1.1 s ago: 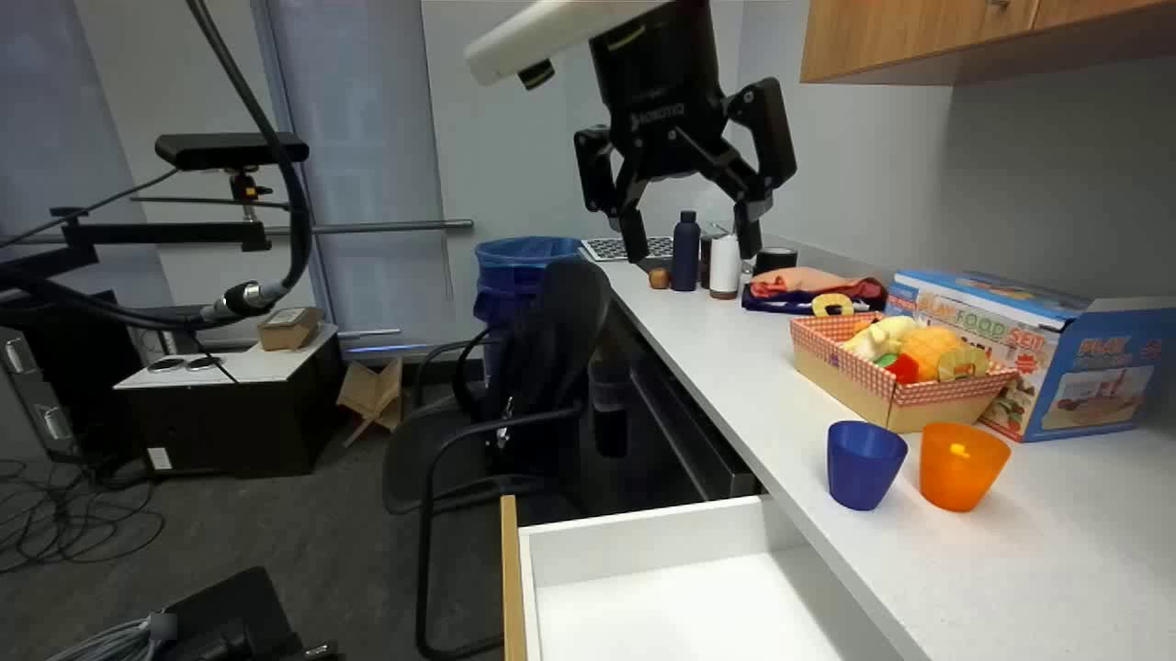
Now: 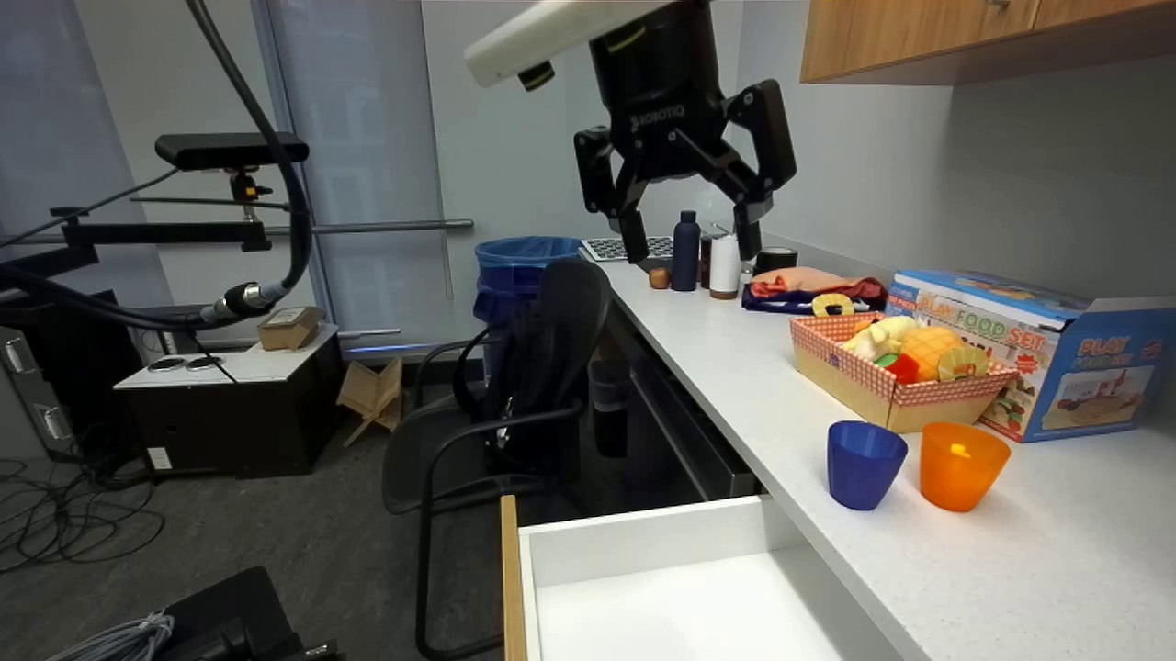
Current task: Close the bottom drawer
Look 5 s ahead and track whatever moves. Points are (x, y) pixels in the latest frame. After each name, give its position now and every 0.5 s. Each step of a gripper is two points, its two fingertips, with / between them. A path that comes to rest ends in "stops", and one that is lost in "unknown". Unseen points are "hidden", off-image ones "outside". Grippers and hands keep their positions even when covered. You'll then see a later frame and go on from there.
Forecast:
white drawer with wooden front: (695, 588) (695, 588) (695, 588) (695, 588) (695, 588) (695, 588) (695, 588) (700, 588) (708, 588) (716, 588) (748, 590)
gripper: (753, 253)/(649, 260) (707, 282)/(618, 279) (592, 347)/(537, 326) (488, 464)/(468, 419) (457, 535)/(457, 477) (463, 579)/(469, 519) (457, 618)/(466, 555) (458, 621)/(468, 558) (489, 627)/(495, 562) (526, 654)/(529, 584) outside/(592, 609)

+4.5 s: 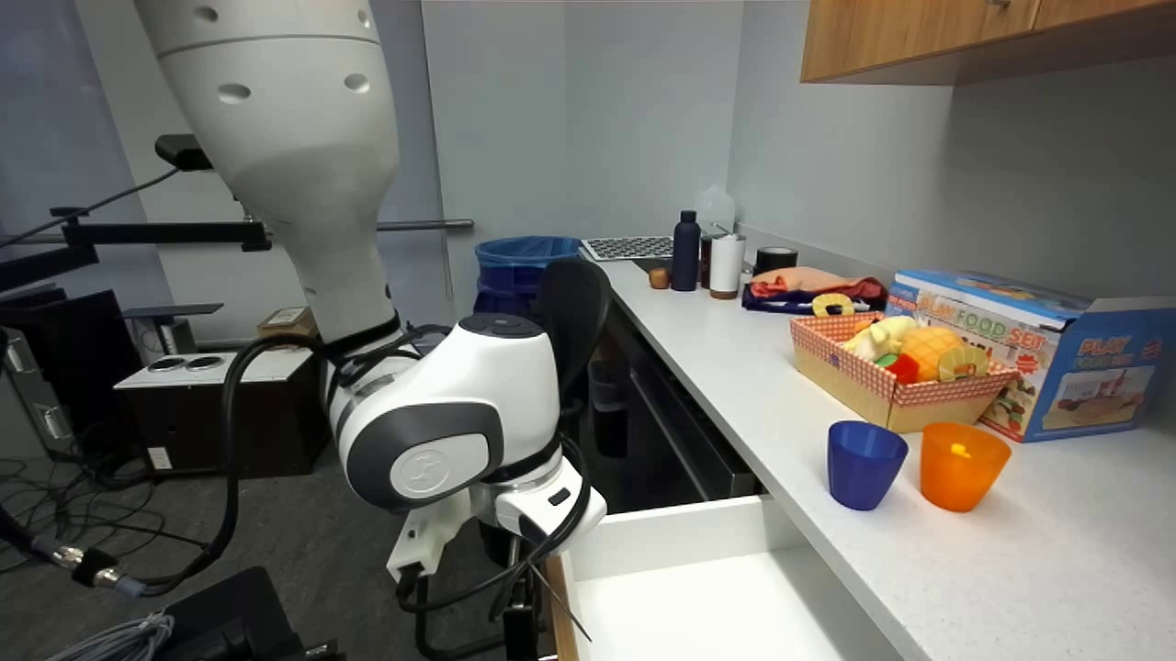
white drawer with wooden front: (717, 588) (750, 590) (783, 593) (813, 595) (822, 594) stops
gripper: (529, 657)/(532, 587) outside/(597, 608) outside/(666, 598) outside/(745, 604) outside/(803, 610) outside/(802, 609) (831, 646)/(798, 586) (822, 611)/(790, 555) (830, 558)/(792, 506) (823, 497)/(785, 451) (792, 475)/(759, 432)

